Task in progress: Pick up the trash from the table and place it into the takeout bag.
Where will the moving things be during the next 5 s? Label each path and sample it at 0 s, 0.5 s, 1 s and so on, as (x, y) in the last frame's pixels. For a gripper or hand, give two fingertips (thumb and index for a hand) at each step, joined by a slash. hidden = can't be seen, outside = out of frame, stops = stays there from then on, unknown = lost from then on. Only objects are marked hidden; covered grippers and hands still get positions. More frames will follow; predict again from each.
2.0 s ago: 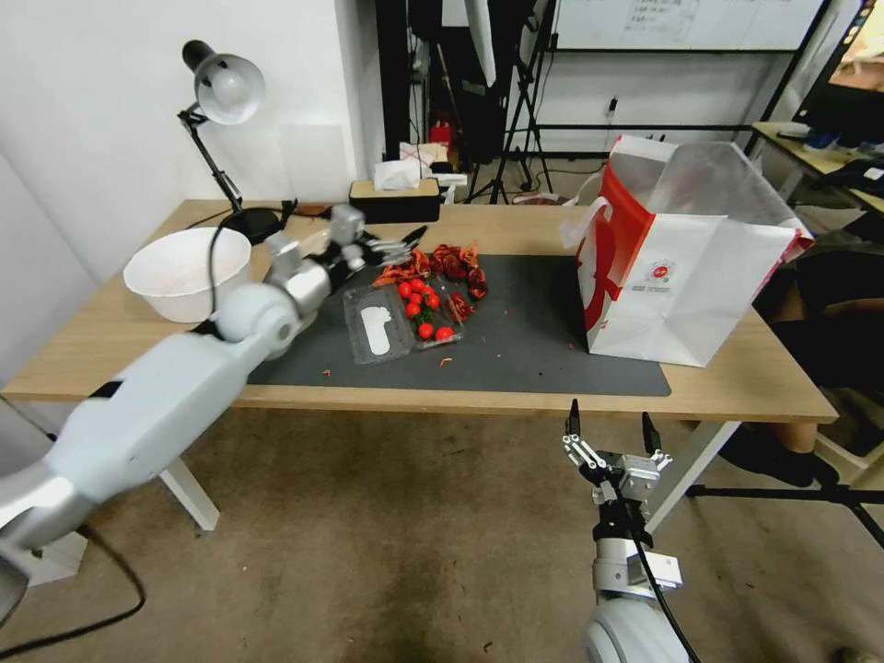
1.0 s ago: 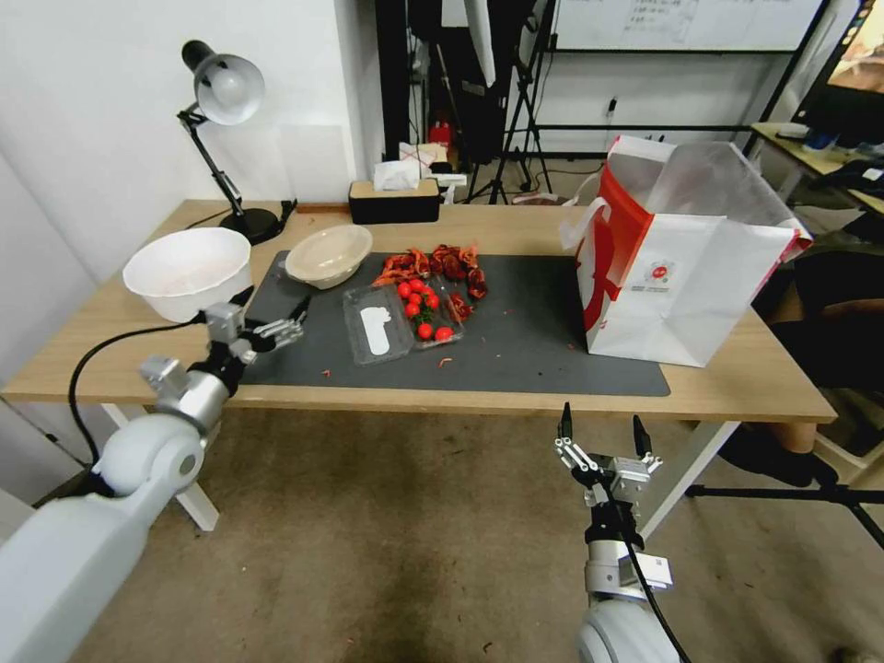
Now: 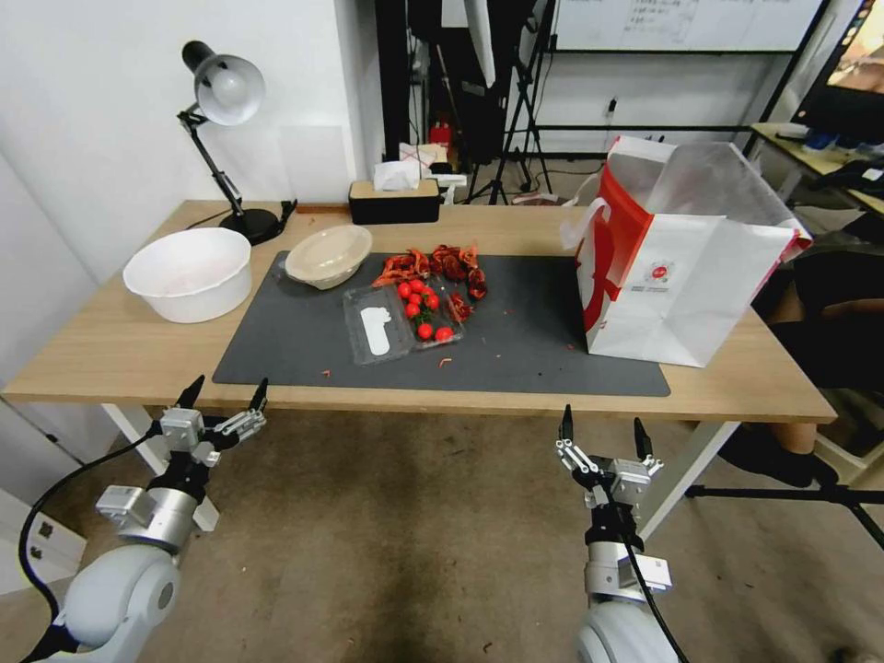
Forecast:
beige paper bowl: (329, 256) (329, 256) (329, 256) (329, 256) (329, 256) (329, 256) (327, 253) (323, 243) (348, 226) (429, 163) (520, 120)
robot's left gripper: (208, 372)/(267, 374) (206, 376)/(266, 379) (250, 311)/(307, 327) (280, 257)/(327, 291) (308, 258)/(346, 296) (308, 256)/(342, 292) (315, 265)/(328, 279) (312, 277)/(312, 277) (314, 268)/(314, 268) (357, 211)/(357, 212) (440, 161)/(440, 161)

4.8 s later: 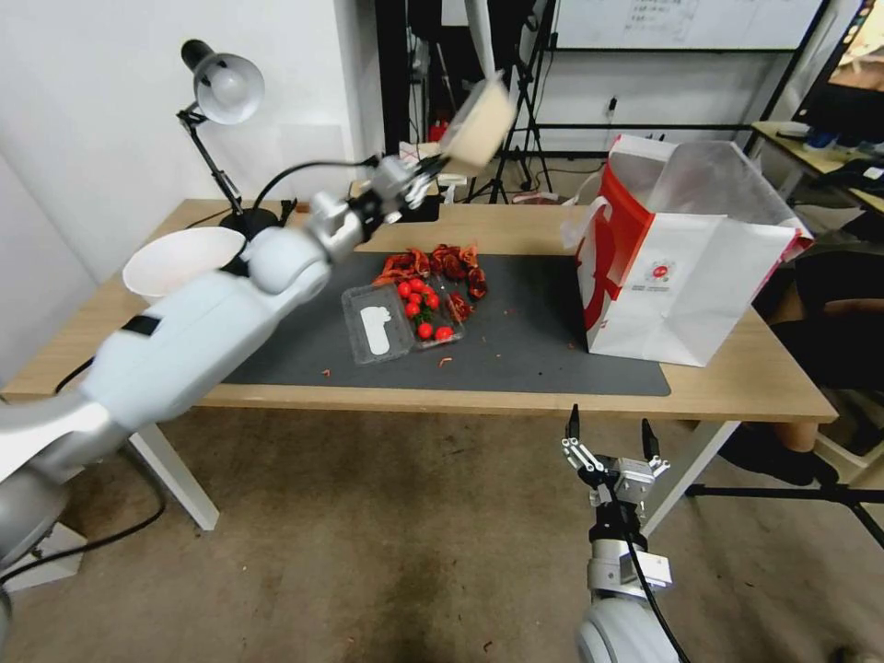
beige paper bowl: (478, 126) (584, 110) (691, 95) hidden hidden hidden hidden hidden hidden hidden hidden
human hand: outside outside (776, 307)/(768, 320) (777, 307)/(769, 320) (777, 307)/(769, 320) (778, 307)/(769, 320) (778, 307)/(769, 320) (778, 307)/(769, 320) (781, 304)/(772, 317) (810, 300)/(805, 312) (814, 313)/(801, 324)
robot's left gripper: (393, 188)/(393, 188) (536, 116)/(536, 116) (646, 122)/(646, 123) (668, 170)/(669, 170) (636, 148)/(665, 172) (478, 153)/(526, 187) (377, 197)/(424, 225) (321, 228)/(370, 252) (274, 256)/(327, 277) (250, 287)/(306, 305) (223, 337)/(282, 351)

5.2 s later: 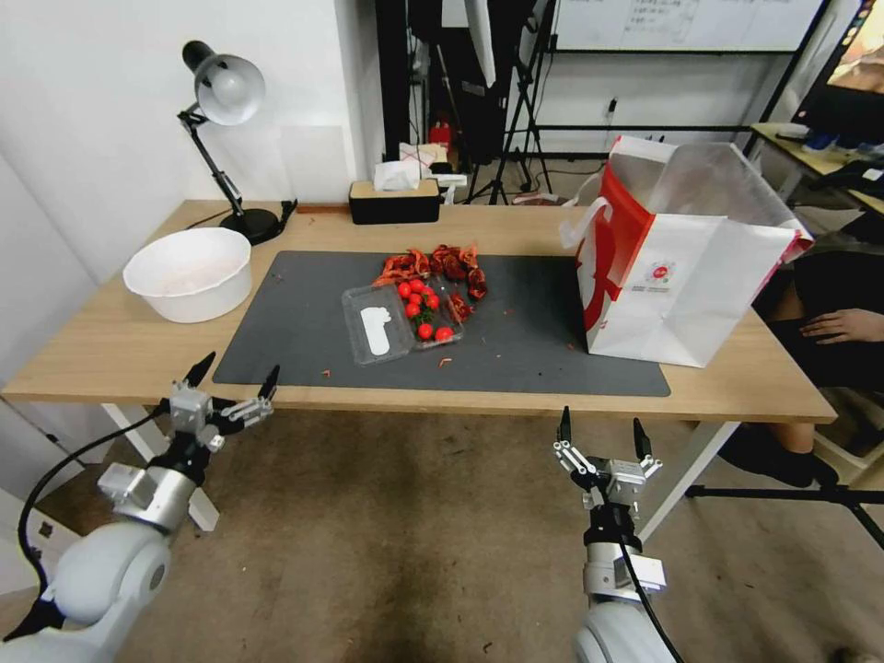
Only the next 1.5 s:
robot's left gripper: (218, 355)/(278, 368) (211, 383)/(272, 395) stops

